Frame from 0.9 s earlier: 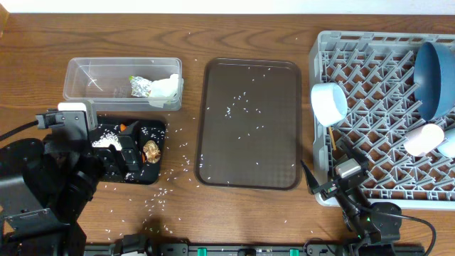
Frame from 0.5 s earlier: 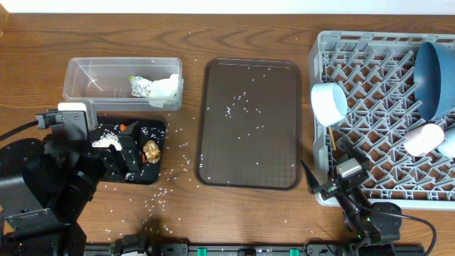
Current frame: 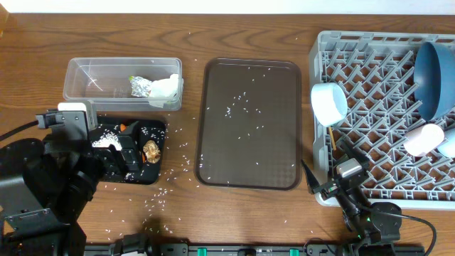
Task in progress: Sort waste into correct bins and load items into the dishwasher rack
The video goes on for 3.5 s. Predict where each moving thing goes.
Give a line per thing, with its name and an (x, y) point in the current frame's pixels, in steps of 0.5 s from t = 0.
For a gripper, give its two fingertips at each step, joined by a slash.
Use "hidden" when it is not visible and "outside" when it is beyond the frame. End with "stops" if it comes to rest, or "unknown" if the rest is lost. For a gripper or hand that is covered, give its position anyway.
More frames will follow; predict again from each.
robot's left gripper: (91, 126)/(138, 125) (92, 110)/(142, 115) (119, 140)/(163, 148) (131, 145)/(171, 152) (138, 143)/(174, 149) stops

